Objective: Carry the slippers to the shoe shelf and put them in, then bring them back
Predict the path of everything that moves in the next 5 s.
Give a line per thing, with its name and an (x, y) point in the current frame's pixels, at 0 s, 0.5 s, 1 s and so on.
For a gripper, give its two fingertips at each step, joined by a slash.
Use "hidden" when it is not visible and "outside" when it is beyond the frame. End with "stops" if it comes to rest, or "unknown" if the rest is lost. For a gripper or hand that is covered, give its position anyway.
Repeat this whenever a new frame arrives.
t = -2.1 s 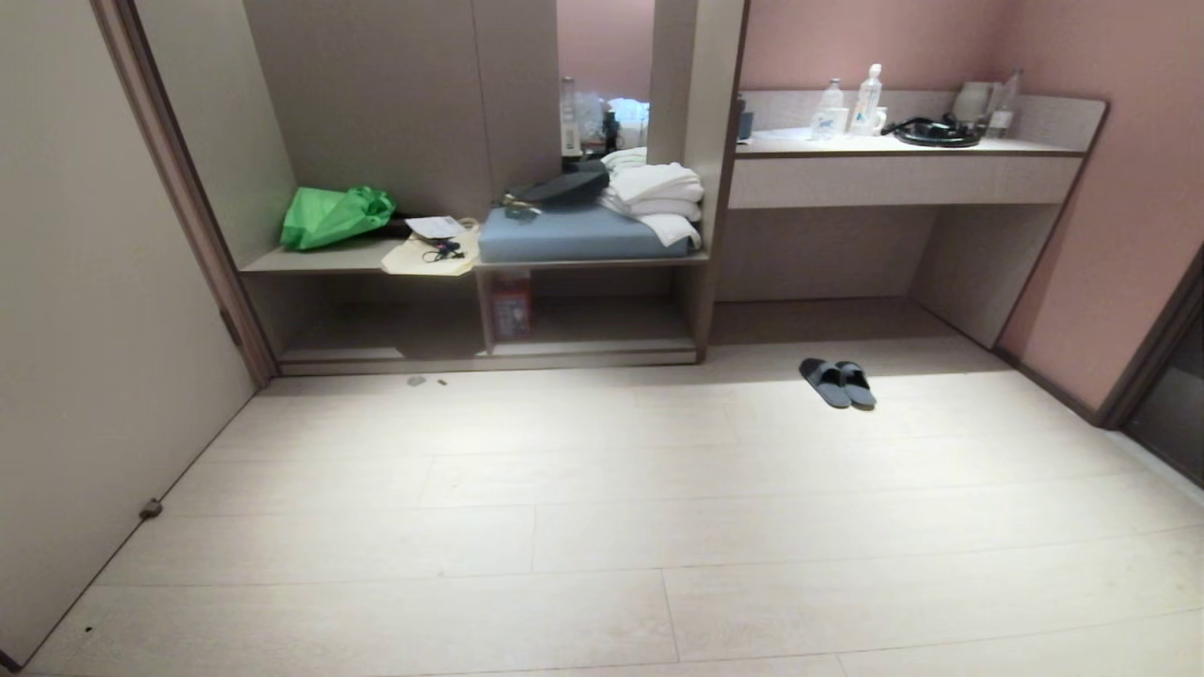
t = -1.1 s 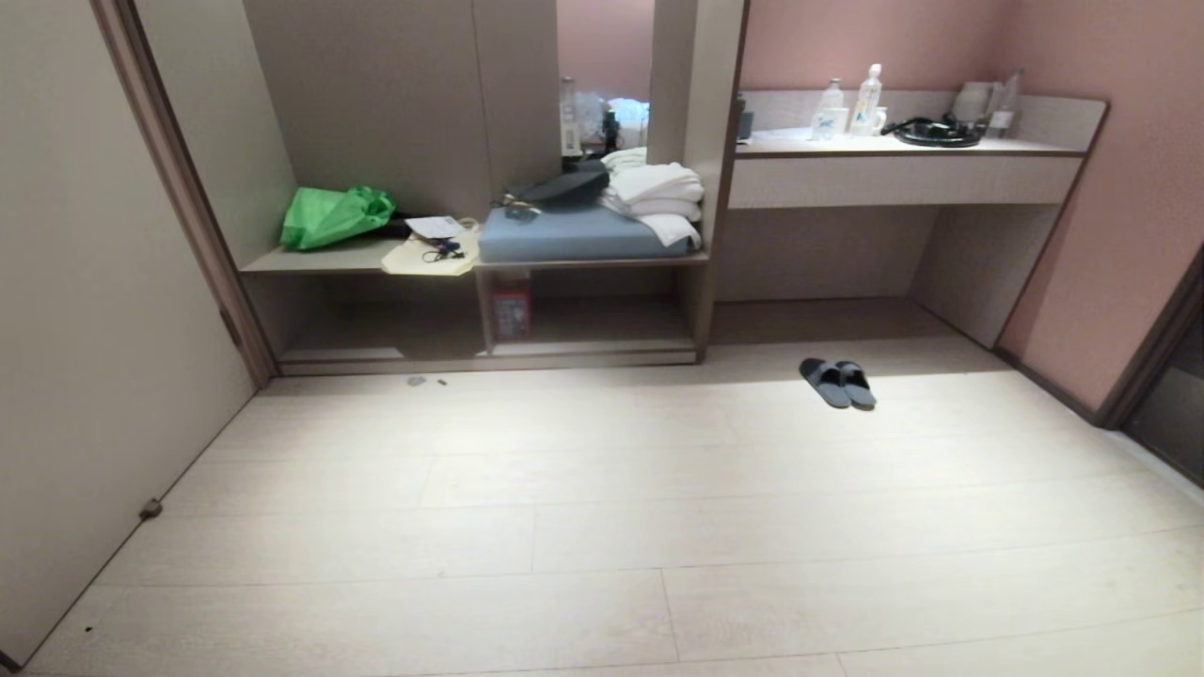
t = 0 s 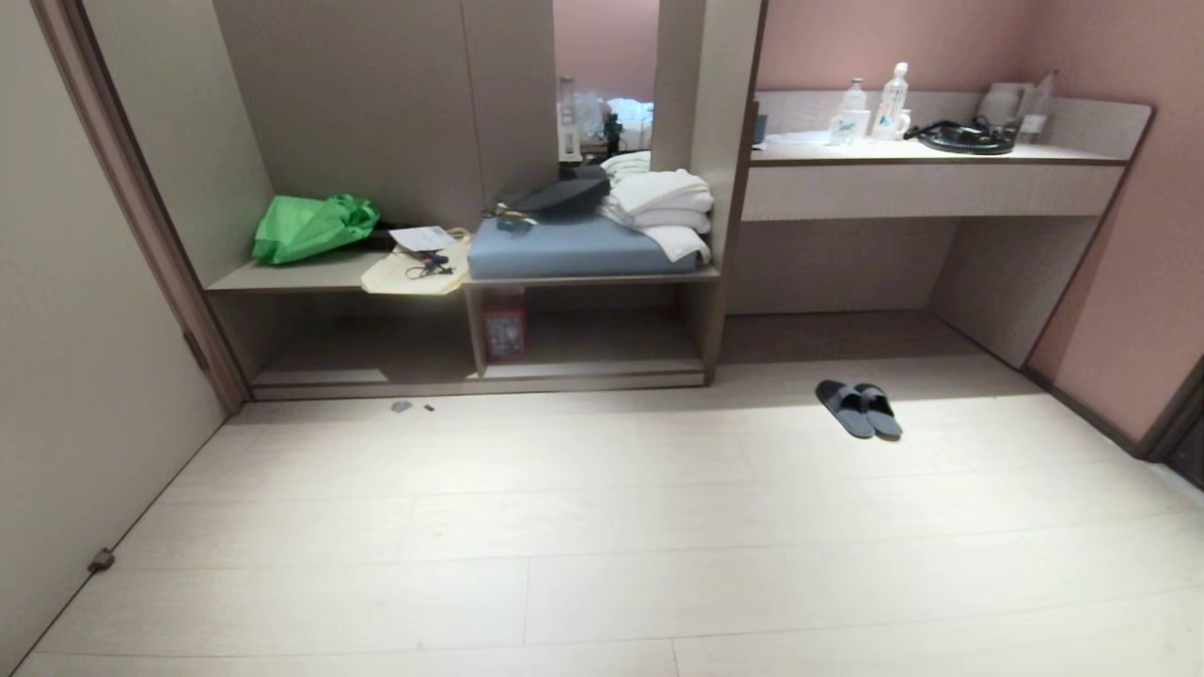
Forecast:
dark gray left slipper: (845, 408) (859, 427) (877, 449) (895, 476) (916, 502) (941, 536) (967, 573) (997, 613) (1022, 648) (1027, 653) (999, 658)
dark gray right slipper: (879, 410) (894, 429) (914, 451) (935, 478) (958, 506) (986, 539) (1015, 577) (1047, 617) (1075, 651) (1080, 657) (1053, 662)

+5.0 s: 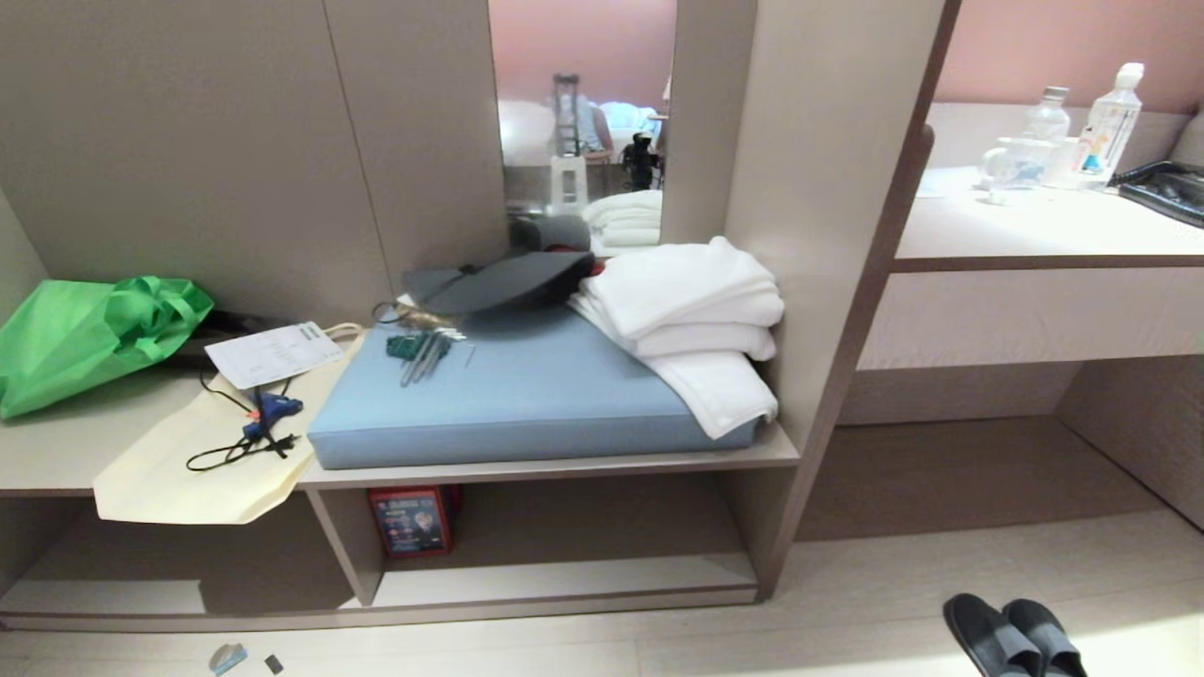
dark gray left slipper: (999, 658) (951, 662) (904, 664) (856, 668) (808, 669) (796, 669) (796, 667) (797, 652) (800, 631) (802, 608) (805, 586)
dark gray right slipper: (1053, 662) (1007, 666) (961, 670) (914, 672) (868, 673) (856, 673) (856, 672) (856, 660) (859, 641) (863, 619) (867, 597)

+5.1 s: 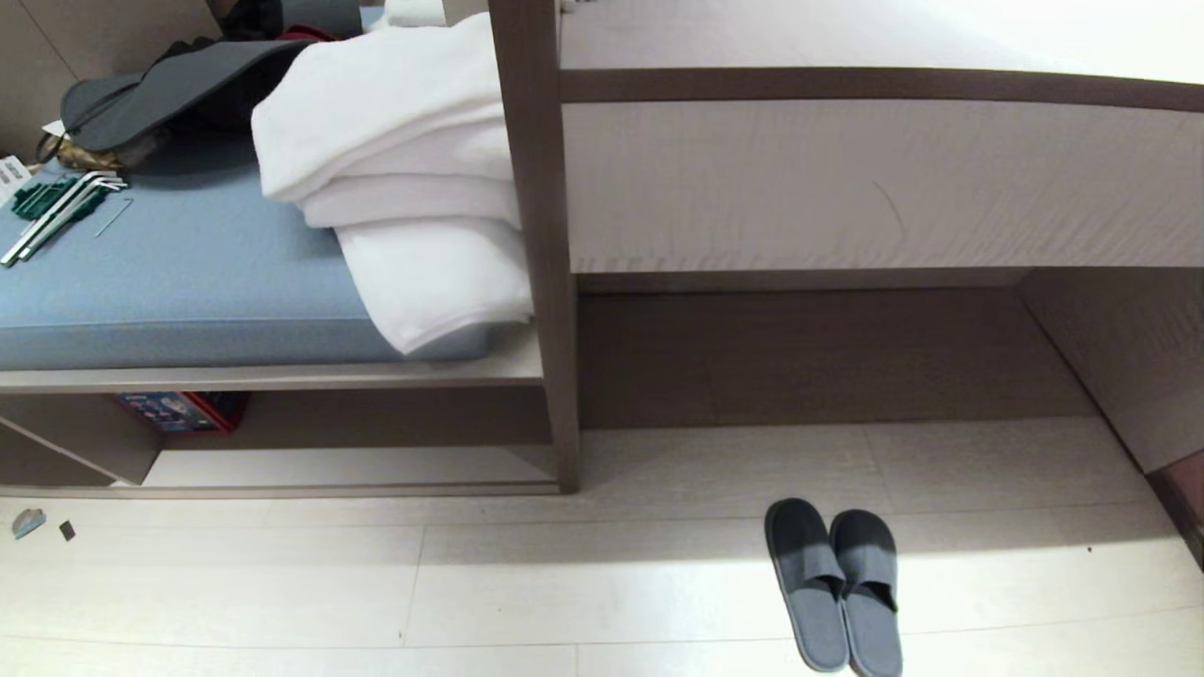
dark gray left slipper: (805, 583) (810, 560) (821, 537) (832, 514) (843, 491) (862, 471) (876, 455) stops
dark gray right slipper: (867, 594) (874, 571) (886, 549) (898, 528) (910, 506) (933, 486) (949, 471) stops
robot's right gripper: outside outside outside outside outside outside outside outside (1169, 601)/(1172, 601) (1011, 552)/(1013, 553) (978, 560)/(981, 560)

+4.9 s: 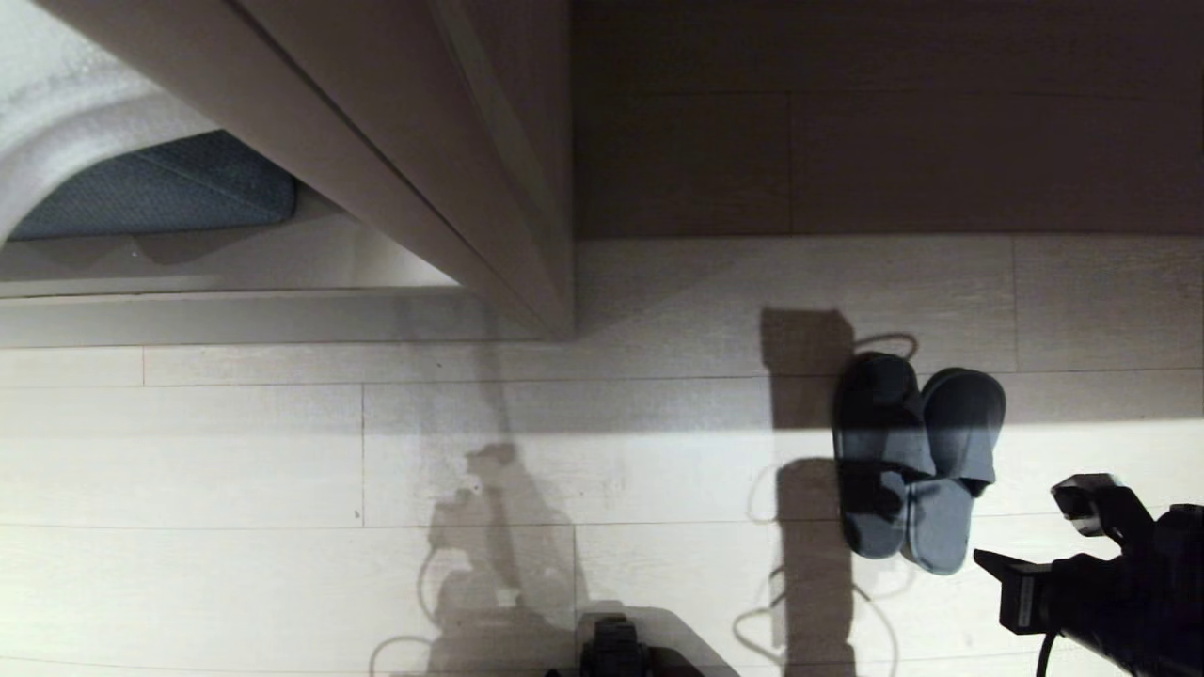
dark gray left slipper: (879, 453) (879, 453) (879, 453) (879, 453) (875, 452) (871, 450) (871, 447) (875, 443) (876, 440) (885, 425) (922, 434)
dark gray right slipper: (952, 470) (952, 470) (952, 470) (952, 470) (954, 465) (955, 458) (955, 452) (958, 447) (962, 443) (944, 432) (972, 433)
robot's right gripper: (983, 560)/(985, 560) (950, 549)/(981, 546) (930, 521)/(993, 512) (898, 493)/(968, 488) (891, 469)/(965, 464) (873, 452)/(946, 445) (874, 465)/(949, 457) (875, 444)/(945, 437) (895, 435)/(911, 433) (908, 423)/(911, 422) (936, 424)/(939, 423)

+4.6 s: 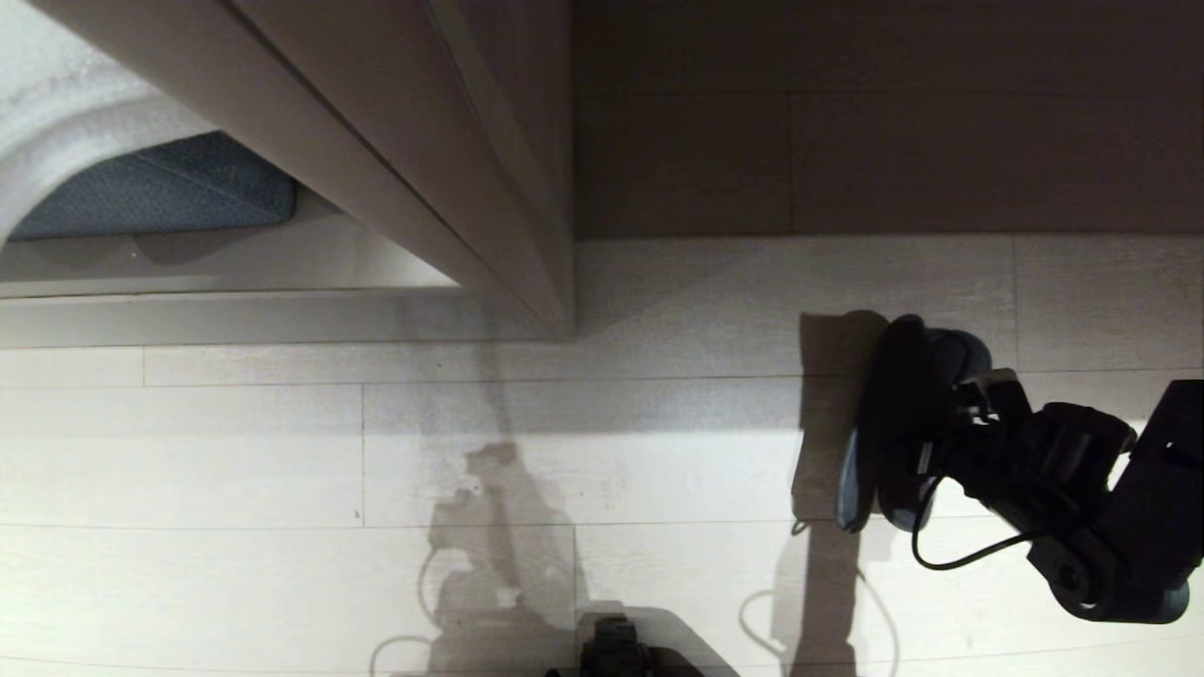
dark gray left slipper: (888, 421) (930, 437) (976, 449) (1046, 441) (1117, 471) (1155, 550) (1186, 625) (1196, 649) stops
dark gray right slipper: (939, 429) (980, 434) (1023, 437) (1079, 433) (1123, 451) hidden hidden hidden hidden hidden hidden
robot's right gripper: (914, 419)/(917, 418) (942, 428)/(945, 428) (993, 436)/(997, 436) (1047, 432)/(1050, 431) (1104, 458)/(1108, 457) (1157, 618)/(1160, 614) outside outside outside stops

